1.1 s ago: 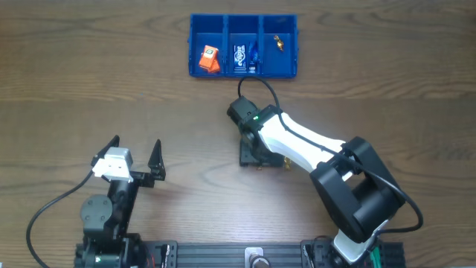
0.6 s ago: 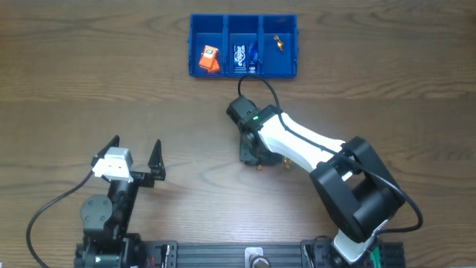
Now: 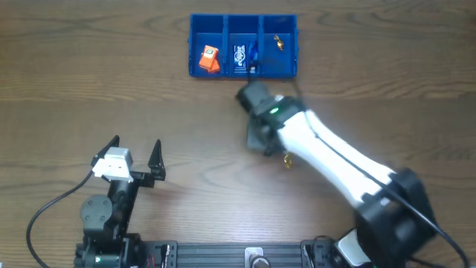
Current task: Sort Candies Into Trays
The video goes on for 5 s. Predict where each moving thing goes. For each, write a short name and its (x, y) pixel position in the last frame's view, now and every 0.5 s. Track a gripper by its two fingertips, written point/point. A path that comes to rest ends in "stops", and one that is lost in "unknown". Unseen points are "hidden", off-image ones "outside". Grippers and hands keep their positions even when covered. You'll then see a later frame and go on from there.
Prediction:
robot's right gripper: (263, 141)/(268, 141) (285, 31)/(291, 32) (272, 34)/(290, 34) (272, 50)/(291, 49) (282, 146)/(303, 146) (280, 155)/(300, 156) (285, 161)/(297, 162) (286, 160)/(290, 160) (276, 82)/(282, 82) (282, 32)/(287, 32) (270, 31)/(295, 32)

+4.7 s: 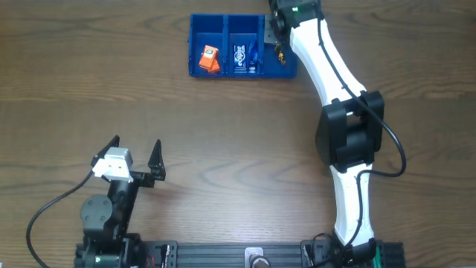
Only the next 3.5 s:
gold wrapped candy: (281, 56) (287, 63) stops
robot's right gripper: (281, 33)/(288, 33) (269, 32)/(297, 32) (308, 27)/(353, 29) (345, 96)/(387, 105) (340, 126)/(380, 132) (328, 135)/(369, 135) stops

